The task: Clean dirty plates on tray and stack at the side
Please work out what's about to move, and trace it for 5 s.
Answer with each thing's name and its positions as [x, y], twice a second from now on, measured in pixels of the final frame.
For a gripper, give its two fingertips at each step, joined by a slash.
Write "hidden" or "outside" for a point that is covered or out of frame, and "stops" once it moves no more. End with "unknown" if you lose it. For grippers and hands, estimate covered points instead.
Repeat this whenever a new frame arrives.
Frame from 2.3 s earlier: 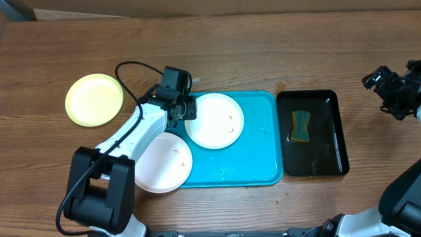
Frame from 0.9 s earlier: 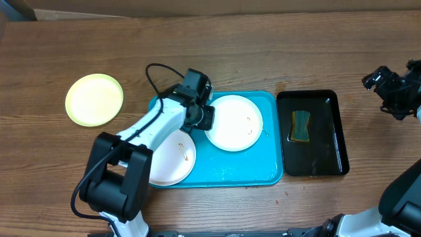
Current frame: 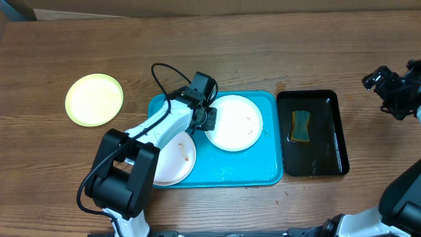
robot's right gripper: [361, 79]/[381, 99] [369, 65]/[390, 84] [346, 80]/[354, 93] [299, 115]/[316, 121] [288, 130]/[305, 133] [290, 135]/[299, 137] [285, 126]/[306, 130] [290, 124]/[305, 127] [290, 116]/[309, 120] [297, 118]/[301, 119] [293, 121]/[308, 124]

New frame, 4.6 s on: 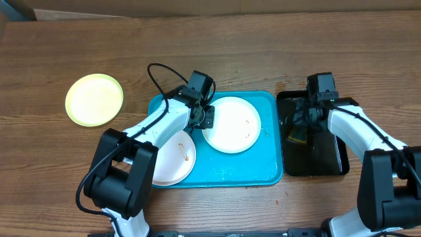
green and yellow sponge: [299, 129] [299, 129] [299, 129] [304, 128] [312, 128] [317, 129] [324, 128] [305, 119] [285, 109] [266, 104] [245, 114]
robot's right gripper: [291, 117]/[308, 121] [293, 124]/[308, 127] [291, 127]/[301, 129] [305, 130]/[305, 130] [310, 128]/[310, 128] [323, 130]/[323, 130] [322, 125]/[322, 125] [317, 124]/[317, 124] [300, 114]/[301, 114] [255, 108]/[255, 108] [249, 118]/[249, 118]

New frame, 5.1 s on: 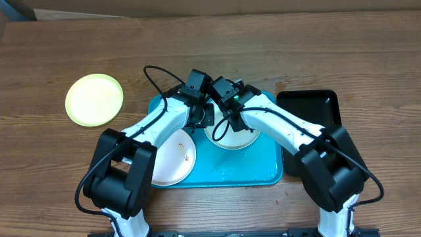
white plate: [233, 122] [233, 122] [233, 122] [232, 123] [232, 123] [232, 123] [232, 122] [232, 122] [232, 122] [231, 117] [238, 113]
green and yellow sponge: [241, 116] [249, 119] [254, 122] [249, 128] [246, 126] [251, 109] [303, 115] [306, 126] stops
robot's left gripper: [203, 121]/[203, 121] [203, 121]/[203, 121] [203, 121]/[203, 121] [202, 121]/[202, 121] [202, 121]/[202, 121] [202, 121]/[203, 121] [202, 121]/[203, 121] [200, 122]/[205, 122] [198, 122]/[206, 122] [208, 122]/[208, 122] [202, 101]/[202, 101]
robot's right gripper: [250, 119]/[250, 119] [255, 119]/[255, 119] [252, 123]/[252, 123] [243, 130]/[244, 130] [234, 135]/[234, 135] [239, 109]/[239, 109] [298, 113]/[298, 113] [295, 124]/[310, 127] [316, 90]/[344, 100] [334, 84]/[363, 98] [335, 81]/[363, 94]

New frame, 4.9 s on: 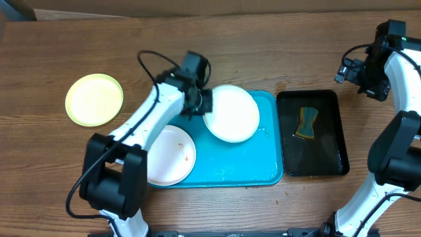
white plate: [231, 113] [266, 111] [301, 109] [320, 113] [316, 112] [272, 87] [199, 84] [121, 87] [79, 92] [91, 97] [94, 99]
robot's left gripper: [202, 109]/[203, 109] [226, 88]/[226, 88] [272, 92]/[272, 92] [308, 97]/[308, 97] [308, 91]/[308, 92] [247, 78]/[247, 78] [111, 81]/[111, 80] [42, 112]/[43, 112] [61, 111]/[62, 109] [96, 131]/[108, 106] [129, 140]/[140, 130]
robot's right gripper: [334, 81]/[363, 94] [337, 70]/[365, 84] [374, 71]/[400, 90] stops

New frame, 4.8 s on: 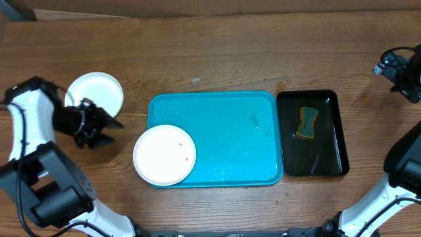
pinkish white plate: [164, 155] [164, 155] [164, 155] [168, 154] [176, 152] [180, 151] stops
robot's left gripper: [115, 139]/[123, 127] [128, 143]/[143, 136] [126, 155]/[140, 148] [132, 163]/[144, 156] [149, 151]/[158, 146] [172, 149]/[182, 146] [150, 148]/[164, 144] [149, 157]/[162, 153] [149, 155]/[163, 150] [148, 159]/[163, 155] [152, 161]/[166, 156]

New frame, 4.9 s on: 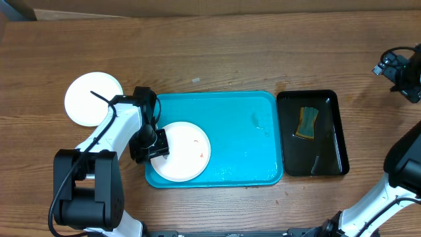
pinkish white plate: [180, 151] [195, 145] [206, 142] [210, 142] [210, 142] [211, 142] [212, 142] [211, 142] [210, 140] [208, 138] [207, 136]
robot's left gripper: [150, 162]/[164, 157] [161, 154]/[176, 148] [178, 147]/[193, 142] [172, 142]/[186, 139] [179, 146]/[186, 145] [179, 146]/[185, 145] [180, 145]/[184, 145] [180, 147]/[184, 147] [182, 146]/[183, 146] [178, 142]/[178, 142] [177, 141]/[178, 141]
robot's right gripper: [375, 71]/[400, 90] [375, 71]/[400, 90] [375, 71]/[400, 90] [375, 71]/[400, 90] [375, 71]/[400, 90] [375, 71]/[400, 90] [375, 71]/[400, 90] [374, 71]/[399, 90] [346, 71]/[362, 84] [305, 93]/[326, 98] [296, 123]/[316, 127]

